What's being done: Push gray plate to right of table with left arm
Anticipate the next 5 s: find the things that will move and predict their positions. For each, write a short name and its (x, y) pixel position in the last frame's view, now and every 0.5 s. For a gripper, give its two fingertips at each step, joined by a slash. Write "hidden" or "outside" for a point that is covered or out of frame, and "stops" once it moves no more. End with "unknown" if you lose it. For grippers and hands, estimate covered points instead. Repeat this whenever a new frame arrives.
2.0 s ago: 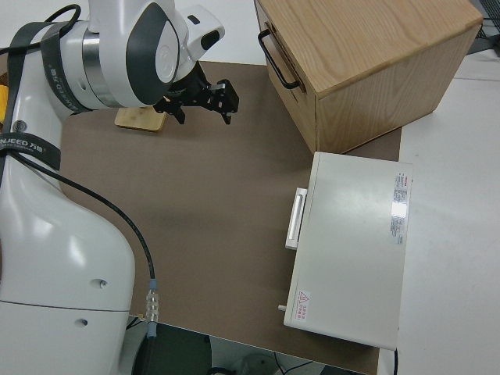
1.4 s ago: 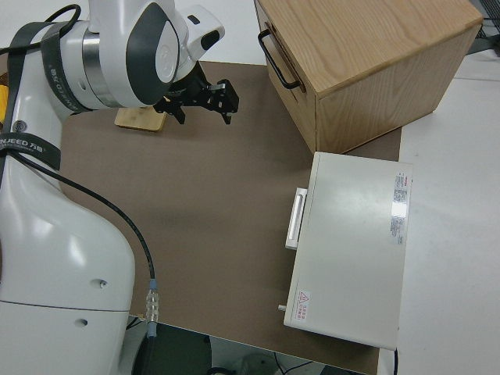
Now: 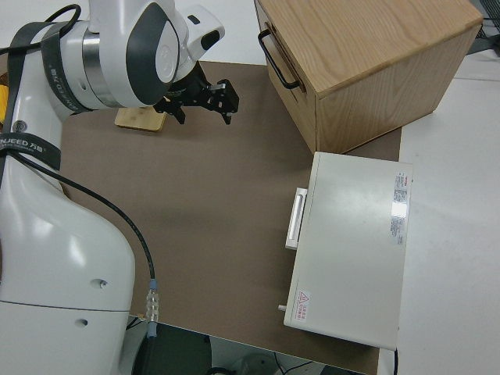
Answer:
gray plate: hidden (56, 196) (70, 199) (91, 203) (112, 208) (134, 215) (157, 222) (172, 224) (187, 226) stops
left gripper: outside (33, 200)/(12, 205) (46, 203)/(25, 208) (66, 207)/(45, 213) (86, 212)/(64, 217) (108, 219)/(85, 224) (129, 226)/(105, 231) (144, 230)/(120, 234) (159, 233)/(134, 237) (164, 228)/(139, 233) (166, 223)/(138, 228)

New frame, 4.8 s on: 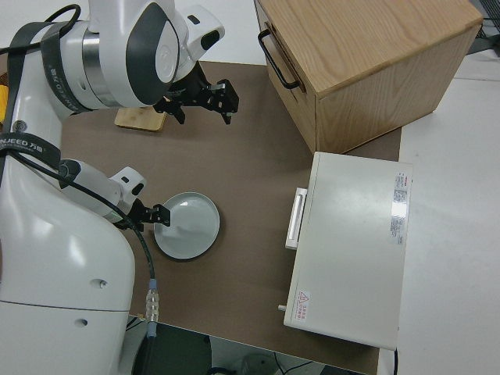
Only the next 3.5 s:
left gripper: (168, 226)/(141, 231) (162, 220)/(133, 224) (135, 200)/(104, 204) (91, 177)/(60, 180) outside outside outside outside

